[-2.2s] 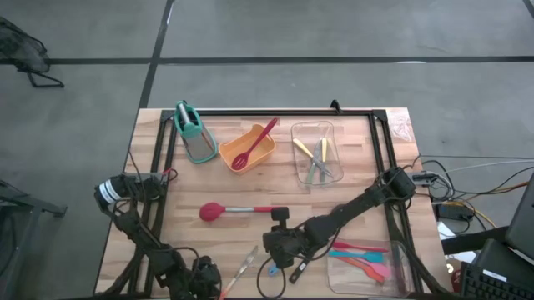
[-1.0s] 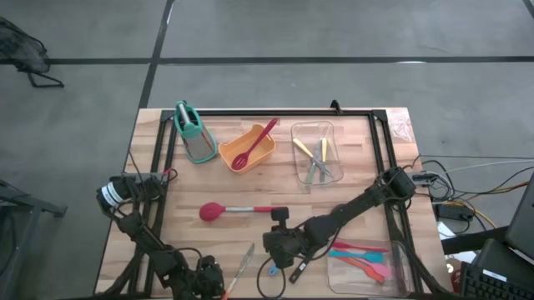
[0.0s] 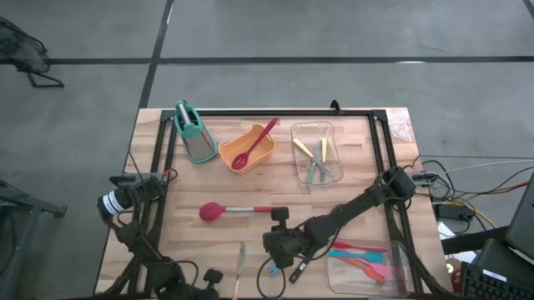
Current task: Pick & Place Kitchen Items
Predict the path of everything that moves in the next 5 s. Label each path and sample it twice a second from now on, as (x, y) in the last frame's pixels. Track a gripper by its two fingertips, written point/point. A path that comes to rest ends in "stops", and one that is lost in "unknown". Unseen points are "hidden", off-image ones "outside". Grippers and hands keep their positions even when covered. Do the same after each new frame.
knife with orange handle: (239, 272) (239, 272) (239, 272) (239, 272) (240, 271) (240, 271) (240, 273) (239, 273) (239, 248) (247, 211) (276, 231)
robot's left gripper: outside outside outside outside outside outside outside outside (236, 288)/(236, 288) (259, 229)/(259, 230) (287, 273)/(287, 274)
robot's right gripper: (267, 235)/(267, 235) (267, 235)/(267, 235) (267, 235)/(267, 235) (268, 235)/(268, 234) (268, 235)/(268, 235) (268, 235)/(268, 235) (268, 235)/(268, 235) (271, 237)/(271, 237) (280, 234)/(280, 234) (290, 230)/(290, 230) (298, 236)/(298, 236)

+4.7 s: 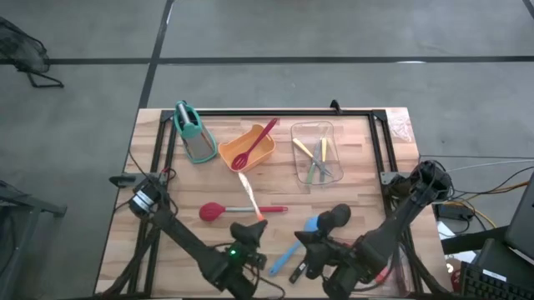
knife with orange handle: (251, 197) (292, 254) (305, 211) (318, 167) (315, 163) stops
robot's left gripper: (265, 221)/(265, 221) (292, 282)/(292, 282) (313, 248)/(312, 249) (324, 190)/(324, 191) (322, 165)/(321, 168) (317, 160)/(317, 165) (311, 174)/(310, 186) (309, 179)/(306, 191) (274, 212)/(271, 225) (244, 208)/(244, 221) (242, 202)/(242, 214)
robot's right gripper: (295, 233)/(295, 232) (298, 237)/(298, 237) (312, 237)/(312, 237) (330, 240)/(330, 240) (330, 241)/(330, 241) (330, 242)/(330, 241) (329, 242)/(330, 242) (329, 241)/(329, 241) (324, 241)/(324, 241) (318, 234)/(318, 234) (314, 231)/(314, 231)

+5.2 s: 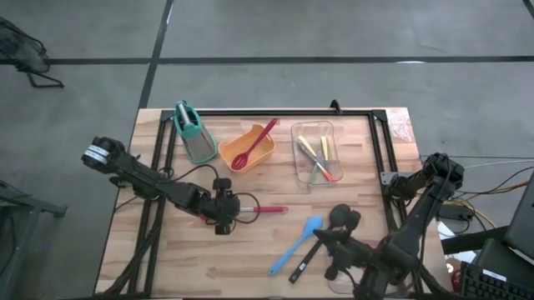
robot's left gripper: (238, 200)/(238, 212) (236, 201)/(236, 213) (235, 204)/(234, 212) (237, 206)/(237, 208) (240, 209)/(240, 211) (242, 200)/(243, 211) (240, 204)/(241, 214) (245, 206)/(244, 215) (245, 207)/(245, 211) (248, 206)/(248, 208) (252, 206)/(252, 216)
robot's right gripper: (313, 231)/(313, 231) (308, 229)/(308, 229) (290, 246)/(290, 246) (287, 247)/(286, 246) (309, 223)/(309, 223) (317, 213)/(317, 213) (330, 213)/(330, 213) stops

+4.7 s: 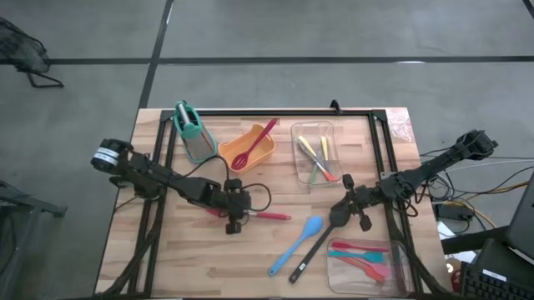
red spoon with metal shaft: (246, 212) (246, 212) (247, 212) (247, 207) (250, 182) (258, 134) (258, 136) (258, 137) stops
robot's left gripper: (248, 208)/(248, 212) (250, 205)/(250, 217) (254, 209)/(254, 220) (255, 212)/(255, 216) (264, 183)/(264, 186) (262, 120)/(265, 123) (266, 127)/(268, 129) (265, 131)/(268, 133) (266, 132)/(268, 134) (265, 134)/(270, 138) (273, 141)/(277, 147)

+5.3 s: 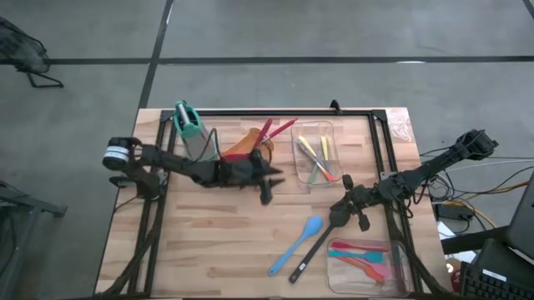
blue silicone spoon: (296, 245) (296, 245) (296, 245) (296, 245) (296, 245) (296, 245) (296, 244) (284, 233) (275, 227) stops
robot's left gripper: (282, 170)/(284, 177) (281, 206)/(282, 215) (282, 227)/(283, 237) (287, 236)/(288, 244) (296, 237)/(298, 245) (294, 237)/(297, 245) (294, 239)/(296, 247) (279, 226)/(280, 231) (274, 222)/(275, 225) (271, 222)/(271, 223) (286, 229)/(286, 236)

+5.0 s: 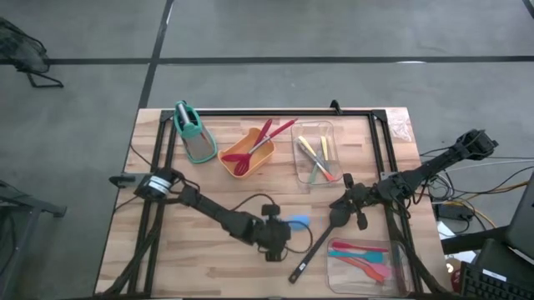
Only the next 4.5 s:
blue silicone spoon: (271, 227) (271, 227) (271, 227) (267, 227) (265, 207) (261, 169) (260, 158) (261, 155) (261, 150) (257, 148)
robot's left gripper: (286, 229)/(286, 236) (279, 218)/(279, 230) (277, 228)/(277, 231) (275, 227)/(275, 229) (272, 201)/(272, 203) (266, 162)/(267, 164) (265, 153)/(266, 155) (265, 151)/(266, 153) (264, 143)/(265, 145) (258, 137)/(259, 138)

